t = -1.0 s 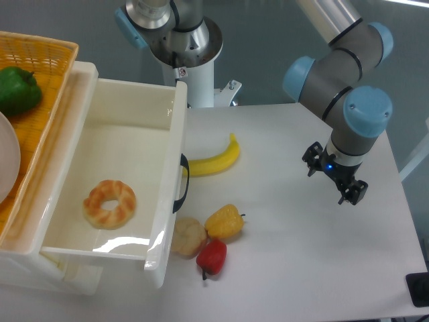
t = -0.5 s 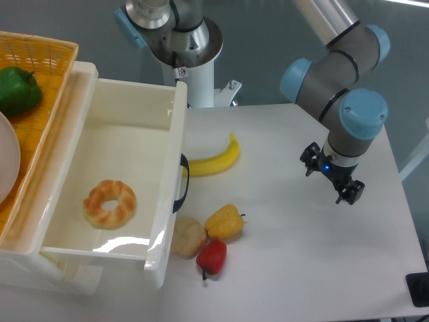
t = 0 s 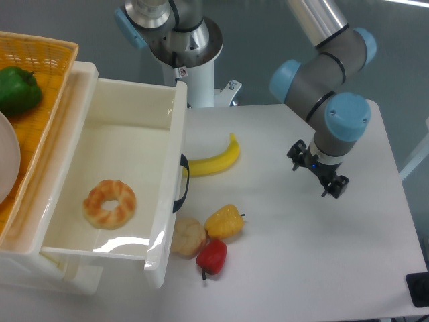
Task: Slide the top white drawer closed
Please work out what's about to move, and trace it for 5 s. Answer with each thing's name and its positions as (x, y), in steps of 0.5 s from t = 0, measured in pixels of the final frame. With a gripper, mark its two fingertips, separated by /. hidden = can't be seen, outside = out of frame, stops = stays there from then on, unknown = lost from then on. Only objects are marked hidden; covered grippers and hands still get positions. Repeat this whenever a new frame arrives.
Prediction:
white drawer with black handle: (114, 177) (114, 177) (114, 177) (114, 177) (114, 177) (114, 177) (114, 177) (114, 177) (111, 175) (105, 174) (95, 174)
glazed donut: (109, 204) (109, 204) (109, 204) (109, 204) (109, 204) (109, 204) (109, 204) (109, 204) (106, 203) (102, 203) (94, 201)
gripper: (323, 192)/(296, 168) (295, 193)/(266, 172) (265, 199)/(243, 187) (241, 205)/(232, 203) (216, 202)/(211, 200) (205, 196)/(205, 196) (200, 195)/(199, 195) (192, 188)/(192, 188) (187, 184)/(186, 183) (181, 180)/(181, 180) (172, 178)/(172, 177)

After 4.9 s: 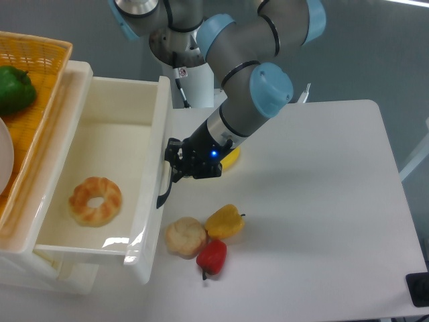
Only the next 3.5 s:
white drawer with black handle: (97, 174) (81, 172) (62, 172) (39, 170) (33, 170) (26, 169) (21, 169) (21, 169)
glazed donut: (95, 201) (80, 199) (64, 198) (42, 197) hidden hidden hidden hidden
gripper: (173, 178)/(173, 178) (159, 173)/(158, 173) (141, 173)/(140, 172) (119, 172)/(118, 171) (105, 170)/(104, 169) (101, 169)/(99, 168) (152, 186)/(136, 178) (247, 183)/(209, 170)

